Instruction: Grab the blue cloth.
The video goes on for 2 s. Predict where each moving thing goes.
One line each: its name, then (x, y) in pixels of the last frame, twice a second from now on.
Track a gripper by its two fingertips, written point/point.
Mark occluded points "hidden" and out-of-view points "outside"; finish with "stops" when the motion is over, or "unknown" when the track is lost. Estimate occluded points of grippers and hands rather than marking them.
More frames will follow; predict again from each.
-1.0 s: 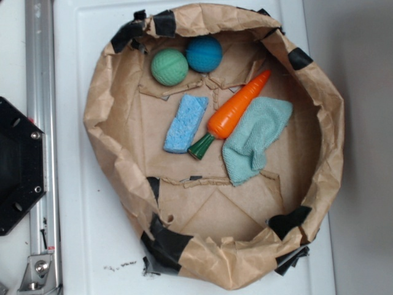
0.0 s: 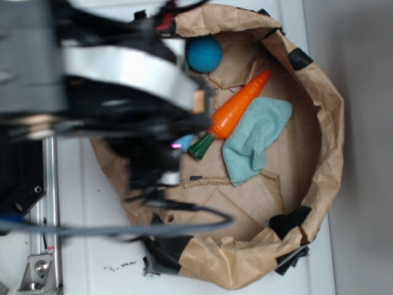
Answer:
light blue cloth: (255, 138) (255, 138) (254, 134) (253, 124) (224, 111)
orange toy carrot: (232, 114) (232, 114) (228, 110) (221, 101) (219, 99)
blue sponge: (185, 124) (185, 124) (183, 122) (177, 117) (176, 116)
black robot gripper: (150, 83)/(147, 135) (253, 96)/(244, 143) (268, 105)/(258, 143) (264, 110)/(257, 125) (245, 95)/(239, 107)

